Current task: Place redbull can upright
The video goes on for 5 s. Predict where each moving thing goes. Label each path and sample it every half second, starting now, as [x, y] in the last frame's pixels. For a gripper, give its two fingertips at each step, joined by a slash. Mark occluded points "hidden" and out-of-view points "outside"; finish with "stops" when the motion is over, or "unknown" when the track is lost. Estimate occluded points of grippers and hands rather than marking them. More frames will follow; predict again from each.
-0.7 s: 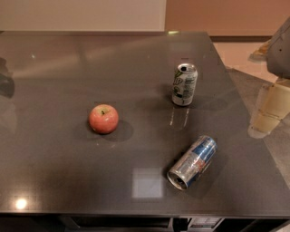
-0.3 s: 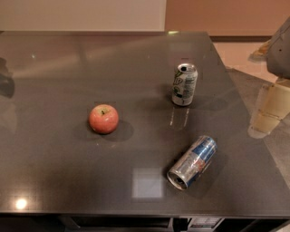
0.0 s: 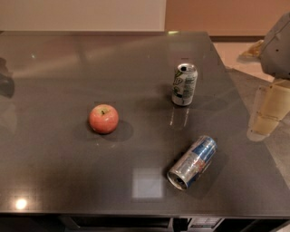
blue and silver Red Bull can: [192, 163] [192, 163] [192, 163] [192, 163] [192, 163] [193, 164] [195, 165] [195, 163] [193, 153] [187, 138] [184, 127]
robot gripper with cream fingers: [237, 60]/[251, 139] [201, 75]/[241, 158] [174, 95]/[229, 174] [157, 115]/[220, 186] [149, 131]/[217, 193] [159, 143]/[211, 191] [168, 156]/[205, 188] [174, 161]/[200, 184] [173, 150]/[198, 174] [169, 127]/[188, 153] [170, 110]/[183, 137]

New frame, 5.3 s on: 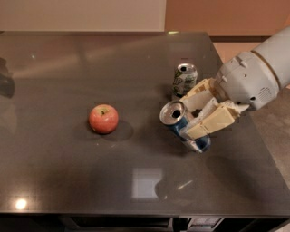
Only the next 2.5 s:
blue and silver Red Bull can: [185, 128] [189, 134] [191, 138] [192, 142] [190, 145] [191, 146]
robot gripper with cream fingers: [174, 108]/[183, 135] [175, 115]/[188, 138] [179, 119]/[190, 142] [185, 123]/[192, 146] [186, 126]/[191, 149] [182, 117]/[203, 166]

